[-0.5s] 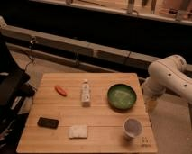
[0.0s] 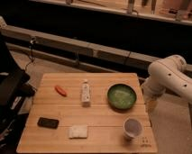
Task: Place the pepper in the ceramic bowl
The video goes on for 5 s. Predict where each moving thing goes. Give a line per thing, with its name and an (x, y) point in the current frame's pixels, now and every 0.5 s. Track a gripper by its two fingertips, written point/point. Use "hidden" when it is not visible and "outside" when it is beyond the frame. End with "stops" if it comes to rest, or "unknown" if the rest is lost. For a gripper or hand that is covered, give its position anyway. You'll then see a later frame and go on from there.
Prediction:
robot's right gripper: (149, 111)/(143, 90) (149, 111)/(143, 90) (149, 111)/(143, 90) (147, 110)/(142, 89) (146, 109)/(141, 88) (144, 108)/(139, 87) (141, 107)/(135, 86) (138, 106)/(130, 85) (132, 104)/(123, 84) (125, 103)/(114, 83) (117, 101)/(104, 82)

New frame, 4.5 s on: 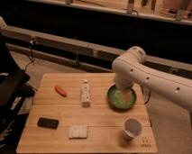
robot's right gripper: (125, 103)/(114, 83) (117, 101)/(104, 82) (110, 100)/(96, 83) (104, 99)/(90, 82) (100, 98)/(86, 82) (98, 97)/(83, 81) (96, 95)/(80, 81) (94, 94)/(78, 81) (92, 93)/(76, 80) (90, 92)/(74, 80) (89, 91)/(73, 79)

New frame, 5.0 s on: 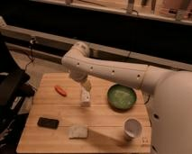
robot's right gripper: (89, 91)/(73, 79) (87, 90)/(71, 79) (85, 90)/(69, 79) (83, 89)/(68, 79) (81, 90)/(65, 79) (79, 90)/(63, 80) (79, 90)/(62, 81) (77, 90)/(59, 83) (75, 91)/(58, 85) (74, 91)/(56, 86) (73, 92)/(56, 87)

